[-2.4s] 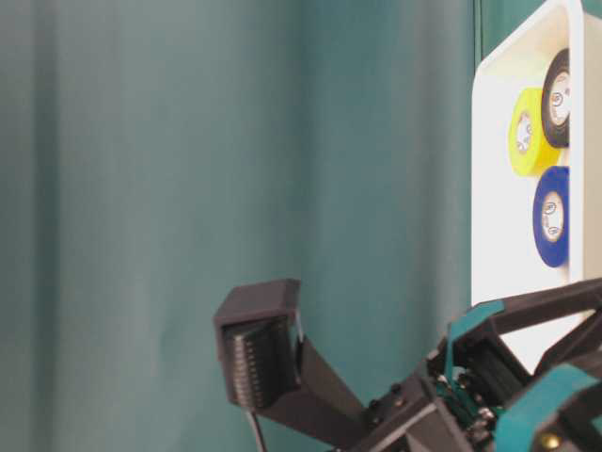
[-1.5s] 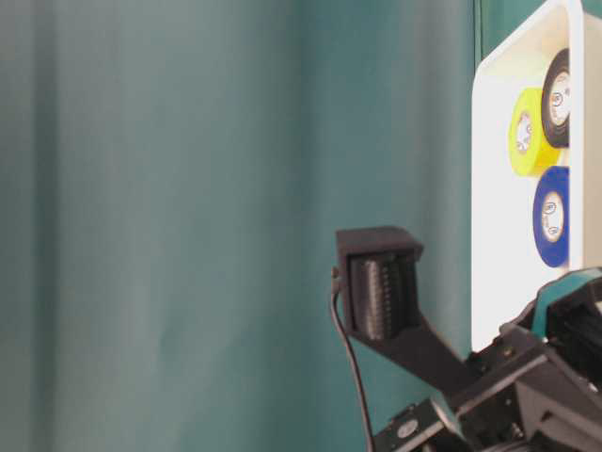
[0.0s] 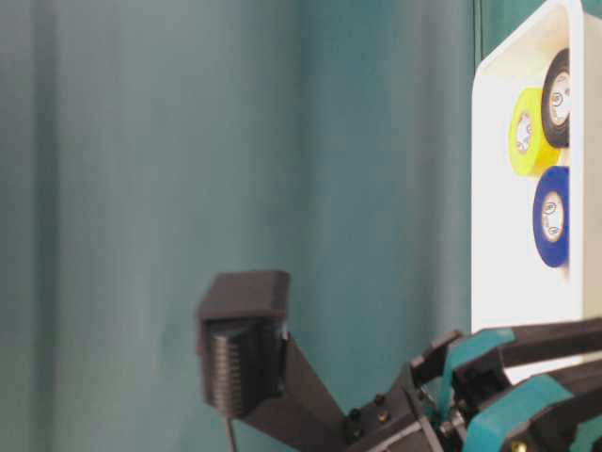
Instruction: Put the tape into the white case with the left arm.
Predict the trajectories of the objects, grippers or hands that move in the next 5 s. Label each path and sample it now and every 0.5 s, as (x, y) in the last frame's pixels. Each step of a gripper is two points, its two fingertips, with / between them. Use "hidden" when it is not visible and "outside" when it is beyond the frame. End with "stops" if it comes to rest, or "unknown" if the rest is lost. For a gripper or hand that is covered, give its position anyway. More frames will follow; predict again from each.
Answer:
red tape roll: hidden (577, 374) (527, 355) (517, 344) (541, 331) (556, 323) stops
robot's left gripper: outside (555, 360)/(572, 369) (485, 344)/(497, 345) (484, 341)/(495, 339) (477, 341)/(504, 337) (462, 357)/(497, 355) (424, 436)/outside outside outside outside outside

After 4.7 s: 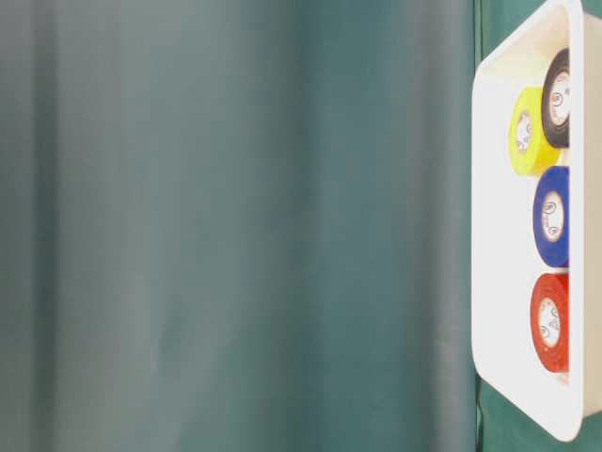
green tape roll: hidden hidden hidden hidden hidden hidden hidden hidden (600, 190) (578, 201) (537, 219)
robot's left gripper: outside (495, 449)/outside (552, 305)/outside outside outside outside outside outside outside (579, 192)/(600, 194) (507, 218)/(521, 216)

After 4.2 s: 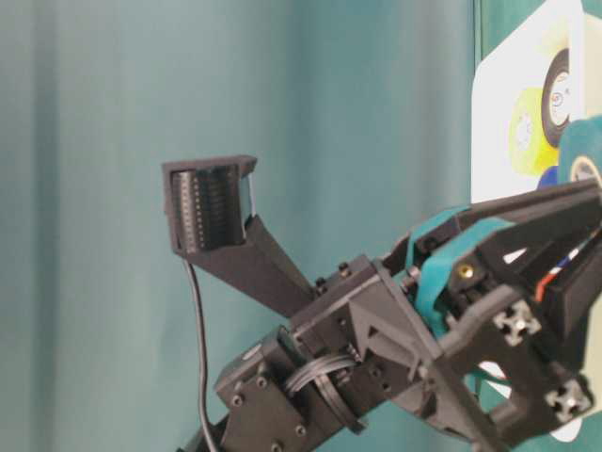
green tape roll: (600, 190) (561, 208) (520, 227) (480, 245) (519, 229) (527, 232) stops
robot's left gripper: outside (542, 204)/(559, 203) (486, 231)/(498, 229) (479, 235)/(490, 232) (469, 239)/(509, 231) (443, 292)/(482, 293) (442, 374)/(487, 400) outside outside outside outside

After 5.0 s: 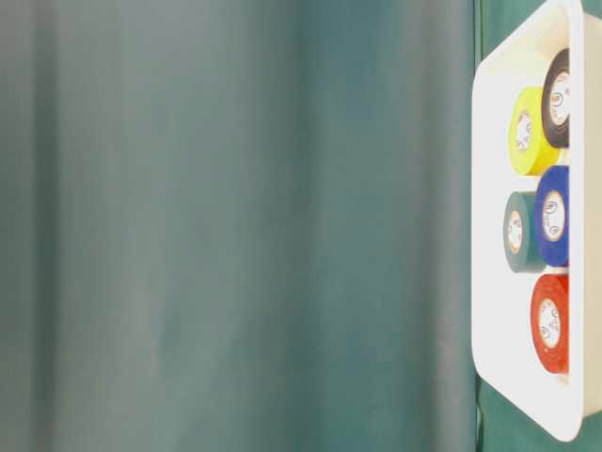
white tape roll: hidden hidden hidden hidden hidden hidden hidden hidden hidden (534, 399) (507, 354)
robot's left gripper: outside outside outside outside outside outside outside outside outside (466, 357)/(478, 361) (457, 319)/(466, 317)

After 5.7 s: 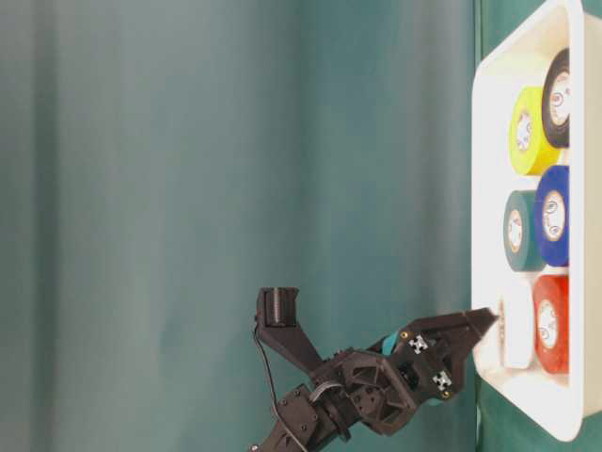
robot's left gripper: (455, 324)/(486, 311) (434, 339)/(468, 336) (470, 358)/(514, 387) (528, 396)/outside (505, 408)/outside outside outside outside outside outside outside

